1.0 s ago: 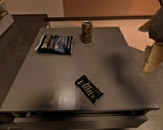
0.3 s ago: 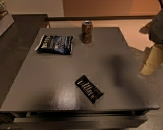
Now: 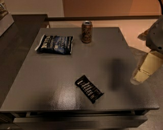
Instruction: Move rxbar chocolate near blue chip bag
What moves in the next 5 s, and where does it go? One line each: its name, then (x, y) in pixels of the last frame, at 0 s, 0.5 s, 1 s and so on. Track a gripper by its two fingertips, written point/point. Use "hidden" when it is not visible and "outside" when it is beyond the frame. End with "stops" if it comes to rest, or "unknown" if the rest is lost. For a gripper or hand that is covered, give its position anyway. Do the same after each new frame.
black rxbar chocolate bar: (89, 89) (89, 89) (89, 89) (89, 89) (89, 89) (89, 89) (89, 89) (90, 88) (90, 87) (91, 84) (92, 70)
robot gripper with tan fingers: (133, 82)/(139, 37) (117, 91)/(131, 46) (103, 97)/(123, 55) (91, 100)/(114, 61) (86, 102)/(108, 65) (84, 103)/(103, 68) (83, 100)/(97, 73) (83, 94)/(92, 77) (84, 91)/(89, 80) (85, 88)/(91, 77) (86, 74)/(91, 63)

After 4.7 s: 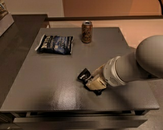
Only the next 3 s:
black rxbar chocolate bar: (92, 82) (91, 65) (86, 57) (78, 54) (70, 51) (66, 53) (65, 59)
robot gripper with tan fingers: (87, 85)/(92, 74) (86, 68)/(91, 58) (81, 60)/(85, 51) (73, 57)/(77, 48) (65, 54)/(68, 46) (62, 55)/(66, 44) (60, 60)/(69, 40)

